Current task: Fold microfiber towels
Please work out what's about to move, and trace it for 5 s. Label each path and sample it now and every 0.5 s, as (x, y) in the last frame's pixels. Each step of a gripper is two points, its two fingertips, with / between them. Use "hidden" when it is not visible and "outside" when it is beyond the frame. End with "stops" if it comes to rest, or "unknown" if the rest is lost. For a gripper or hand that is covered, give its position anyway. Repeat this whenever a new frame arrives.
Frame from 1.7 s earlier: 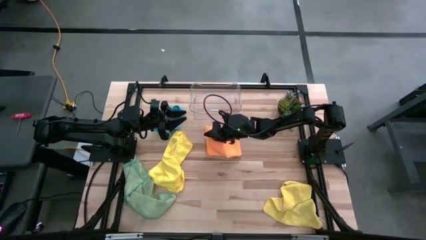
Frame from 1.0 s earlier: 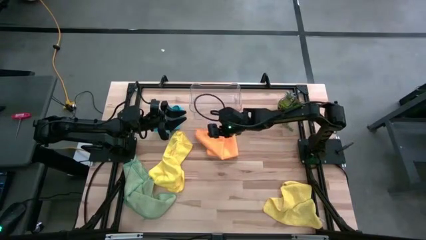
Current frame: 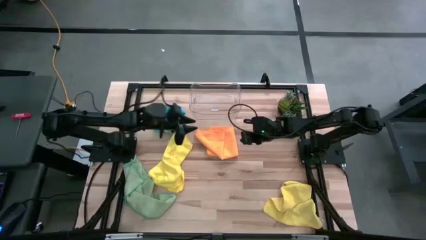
orange microfiber towel: (219, 141) (219, 141) (219, 141) (219, 141) (219, 141) (220, 141) (223, 141) (228, 140) (231, 140) stops
robot's left gripper: (195, 123)/(197, 129) (198, 132)/(199, 138) (185, 112)/(186, 118) (184, 112)/(185, 119) (184, 113)/(185, 119) (184, 112)/(185, 119) (184, 112)/(185, 119) (184, 111)/(185, 118) (184, 111)/(185, 118) (184, 111)/(185, 118) (196, 124)/(198, 130)
robot's right gripper: (240, 141)/(245, 140) (228, 140)/(233, 139) (219, 135)/(224, 134) (221, 135)/(226, 134) (219, 134)/(224, 134) (222, 134)/(222, 134) (240, 126)/(240, 126) (258, 125)/(258, 125) (268, 127)/(268, 127) (278, 131)/(278, 131) (274, 135)/(274, 135)

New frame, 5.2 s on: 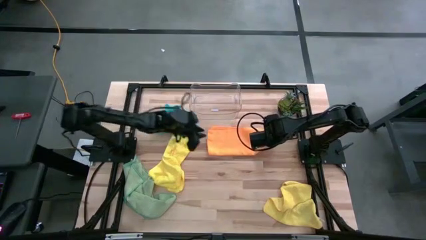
robot's left gripper: (205, 133)/(206, 136) (212, 145)/(212, 145) (213, 146)/(213, 146) (213, 146)/(213, 146) (211, 140)/(211, 140) (200, 126)/(200, 126) (188, 108)/(188, 108) (180, 103)/(180, 103) stops
robot's right gripper: (273, 135)/(273, 135) (267, 135)/(267, 135) (237, 136)/(237, 136) (228, 143)/(228, 143) (222, 148)/(222, 148) (222, 152)/(225, 150) (219, 139)/(225, 137) (215, 140)/(220, 137) (212, 139)/(217, 136) (213, 141)/(219, 138) (215, 140)/(217, 139)

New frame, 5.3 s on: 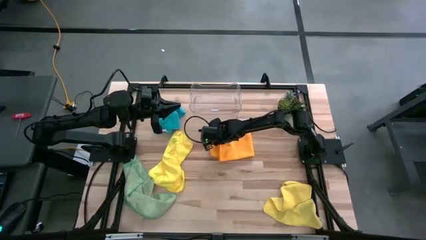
orange microfiber towel: (231, 145) (226, 143) (224, 141) (223, 140) (223, 140) (223, 140) (223, 140) (223, 140) (230, 140) (255, 140) (253, 141)
robot's right gripper: (216, 138)/(218, 137) (210, 132)/(210, 132) (205, 129)/(205, 129) (207, 130)/(207, 130) (210, 130)/(216, 127) (252, 139)/(260, 134) (244, 138)/(251, 138) (234, 144)/(242, 144) (247, 142)/(248, 142) (274, 141)/(274, 141) (262, 142)/(262, 142)

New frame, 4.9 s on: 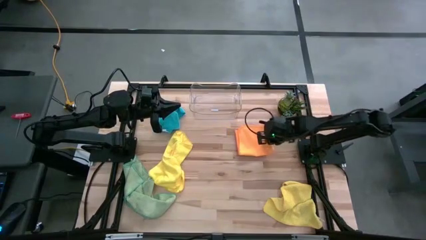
orange microfiber towel: (255, 141) (247, 141) (246, 142) (244, 147) (242, 151) (241, 152) (241, 154) stops
robot's left gripper: (181, 105)/(181, 105) (181, 104)/(181, 104) (208, 129)/(208, 129) (220, 144)/(220, 144) (229, 143)/(229, 143) (230, 150)/(230, 150) (231, 155)/(231, 155) (231, 154)/(231, 154) (226, 151)/(226, 151) (216, 129)/(216, 129) (198, 121)/(198, 121)
robot's right gripper: (265, 141)/(265, 141) (256, 144)/(256, 144) (258, 146)/(258, 146) (252, 154)/(252, 154) (249, 159)/(249, 159) (248, 154)/(248, 154) (241, 157)/(241, 157) (238, 155)/(239, 155) (245, 145)/(254, 145) (243, 153)/(251, 152) (239, 162)/(239, 162)

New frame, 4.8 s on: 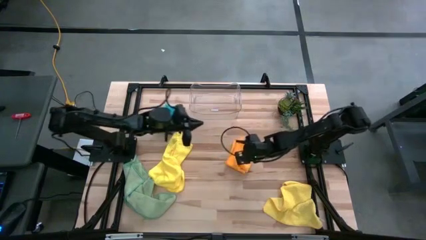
orange microfiber towel: (240, 156) (239, 155) (239, 155) (240, 155) (239, 154) (237, 153) (236, 147) (241, 141) (234, 128) (223, 110) (212, 93)
robot's left gripper: (203, 123)/(203, 123) (198, 121)/(198, 121) (198, 121)/(198, 121) (198, 118)/(198, 118) (197, 116)/(197, 116) (187, 101)/(187, 101) (171, 96)/(171, 96) stops
robot's right gripper: (241, 160)/(242, 159) (231, 162)/(231, 162) (237, 153)/(237, 153) (253, 158)/(259, 158) (243, 159)/(251, 162) (238, 152)/(246, 155) (242, 149)/(244, 150) (245, 143)/(245, 143) (240, 125)/(240, 125) (227, 90)/(227, 90) (213, 91)/(213, 91)

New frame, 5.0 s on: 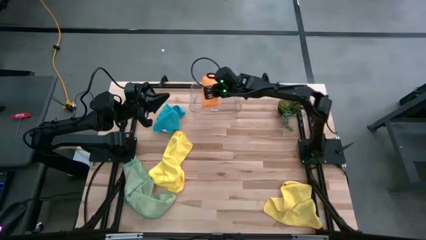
orange microfiber towel: (211, 91) (205, 96) (202, 99) (203, 99) (204, 101) (204, 103) (204, 103) (205, 104) (208, 104) stops
robot's right gripper: (211, 90)/(211, 90) (204, 97)/(204, 97) (206, 97)/(206, 97) (205, 100)/(205, 100) (205, 104)/(205, 104) (208, 104)/(208, 104) (207, 103)/(208, 103) (208, 103)/(213, 104) (215, 101)/(220, 101) (209, 96)/(210, 96) (210, 100)/(210, 100)

